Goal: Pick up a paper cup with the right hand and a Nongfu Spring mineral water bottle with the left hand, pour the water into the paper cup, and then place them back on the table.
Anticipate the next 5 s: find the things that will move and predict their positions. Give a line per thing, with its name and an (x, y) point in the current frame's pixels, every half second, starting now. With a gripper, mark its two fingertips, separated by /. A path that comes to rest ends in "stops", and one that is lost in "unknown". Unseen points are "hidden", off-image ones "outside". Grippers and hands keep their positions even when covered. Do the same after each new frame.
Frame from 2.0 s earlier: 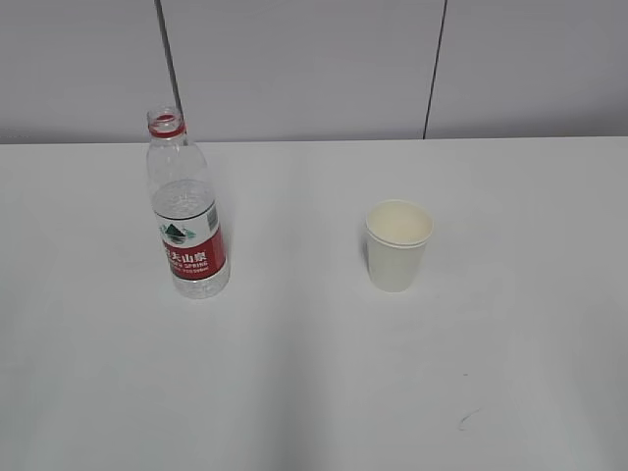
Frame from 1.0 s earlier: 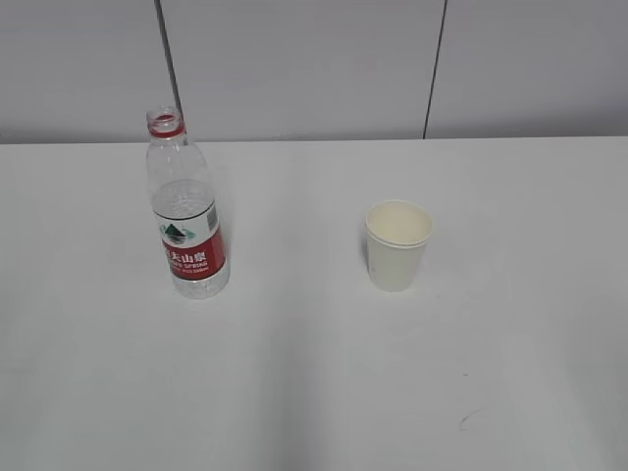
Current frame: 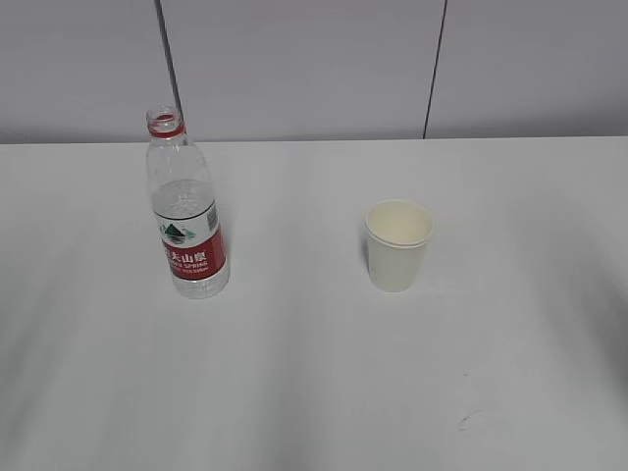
robot's left gripper: outside outside (75, 211)/(122, 229) (98, 222)/(143, 240) (103, 231)/(147, 248) (104, 232)/(148, 250) (104, 232)/(148, 250) (104, 232)/(148, 250) (104, 232)/(148, 250) (109, 220)/(153, 240) (133, 235)/(181, 259)
robot's right gripper: outside outside (612, 177)/outside (481, 254)/(523, 231) (472, 264)/(512, 252) (468, 271)/(509, 260) (441, 274)/(483, 258) (396, 272)/(434, 252) (363, 261)/(400, 241) (367, 262)/(398, 245) (367, 262)/(397, 246)

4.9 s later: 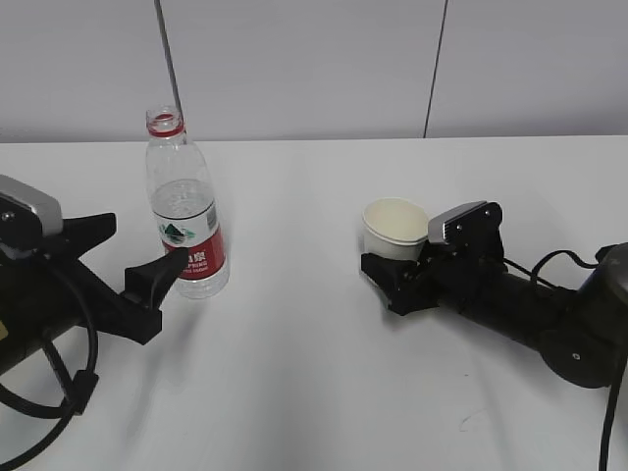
clear water bottle with red label: (186, 210) (186, 210) (186, 210) (182, 208) (182, 206) (177, 191) (163, 177) (156, 179) (158, 177) (161, 175) (163, 173)
white paper cup: (394, 243) (394, 243) (394, 243) (392, 245) (367, 254) (319, 279) (303, 285) (294, 269) (286, 266) (278, 263) (272, 261)
robot's left gripper: (124, 230)/(173, 254) (155, 239)/(200, 258) (172, 201)/(217, 218) (181, 200)/(211, 211) (182, 200)/(212, 212) (179, 178)/(209, 198) (173, 156)/(199, 185) (165, 158)/(185, 191) (164, 147)/(182, 181) stops
robot's right gripper: (367, 262)/(397, 246) (367, 262)/(397, 246) (367, 262)/(397, 246) (367, 262)/(397, 246) (343, 280)/(367, 255) (295, 307)/(317, 275) (280, 318)/(302, 285) (267, 297)/(288, 265) (252, 305)/(273, 271) (244, 295)/(266, 261) (247, 291)/(270, 258)

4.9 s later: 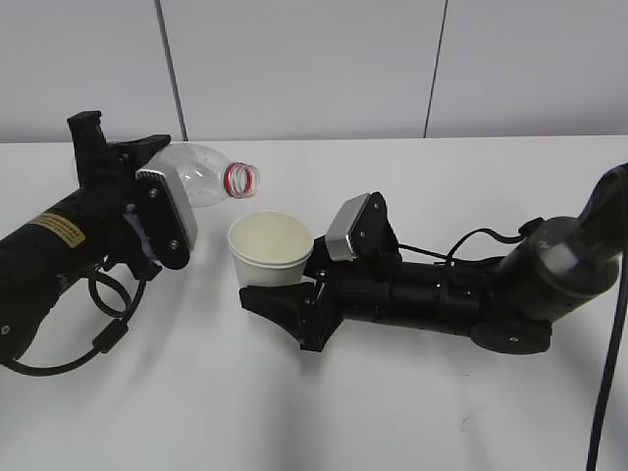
clear water bottle with red label: (163, 173) (161, 173) (159, 173) (157, 174) (157, 174) (156, 174) (153, 173) (151, 172) (151, 172) stops
white paper cup: (272, 261) (273, 262) (274, 262) (275, 263) (273, 267) stops
robot's left gripper: (167, 147)/(179, 181) (168, 147)/(177, 181) (170, 147)/(176, 181) (171, 147)/(175, 180) (171, 147)/(174, 180) (171, 147)/(174, 180) (168, 145)/(171, 178) (165, 145)/(168, 178) stops
robot's right gripper: (247, 292)/(269, 258) (248, 288)/(271, 256) (248, 289)/(271, 256) (251, 292)/(274, 260) (251, 295)/(274, 263) (253, 304)/(276, 271) stops

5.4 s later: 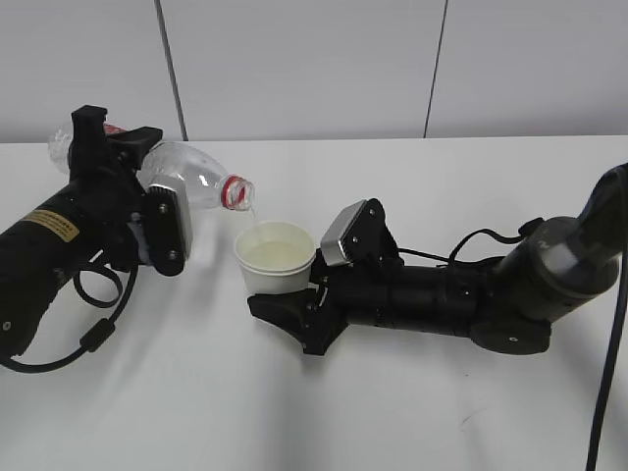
clear water bottle with red label: (146, 167) (144, 180) (144, 187) (141, 182) (140, 182) (144, 191) (147, 197) stops
white paper cup: (276, 270) (280, 264) (284, 255) (291, 242) (316, 217) (353, 195) (376, 181) (384, 184) (391, 199) stops
robot's left gripper: (157, 140)/(163, 174) (154, 162)/(167, 194) (143, 168)/(169, 194) (139, 177)/(173, 186) (139, 179)/(173, 184) (144, 196)/(176, 201) stops
robot's right gripper: (255, 300)/(278, 268) (258, 290)/(283, 260) (260, 283)/(286, 255) (266, 269)/(294, 245) (284, 242)/(315, 223) (339, 208)/(374, 197) (358, 199)/(395, 189) (360, 203)/(397, 195) (367, 214)/(403, 208) stops

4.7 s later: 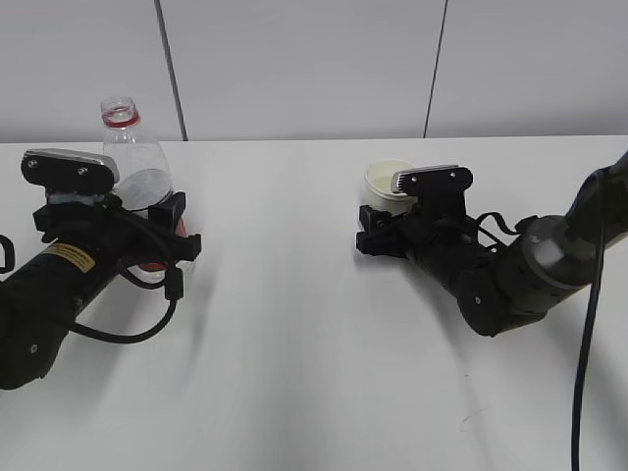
clear water bottle with red label: (148, 197) (148, 197) (148, 197) (148, 197) (149, 197) (152, 191) (151, 173) (152, 174) stops
robot's left gripper: (145, 195)/(177, 201) (145, 195)/(177, 201) (145, 195)/(177, 201) (145, 195)/(177, 201) (145, 195)/(177, 201) (149, 189)/(181, 195) (149, 164)/(180, 168) (148, 171)/(179, 175) (141, 170)/(190, 177) (126, 148)/(177, 155) (113, 123)/(167, 130)
robot's right gripper: (367, 214)/(404, 208) (365, 213)/(406, 206) (366, 212)/(406, 206) (371, 224)/(412, 217) (381, 224)/(424, 217) (401, 225)/(446, 217) (417, 225)/(465, 217) (417, 225)/(465, 217) (417, 225)/(465, 217) (426, 224)/(475, 216) (437, 188)/(488, 180)

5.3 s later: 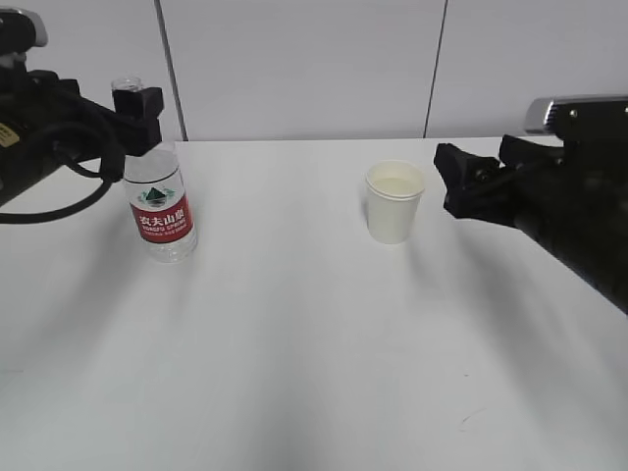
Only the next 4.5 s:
robot's left gripper: (91, 89)/(149, 95) outside outside outside outside/(45, 76) outside/(38, 72) outside outside outside outside
robot's right gripper: (443, 154)/(497, 148) (413, 32)/(468, 30) outside (430, 12)/(484, 9) (463, 74)/(523, 74) (494, 87)/(558, 84) (560, 99)/outside outside outside outside

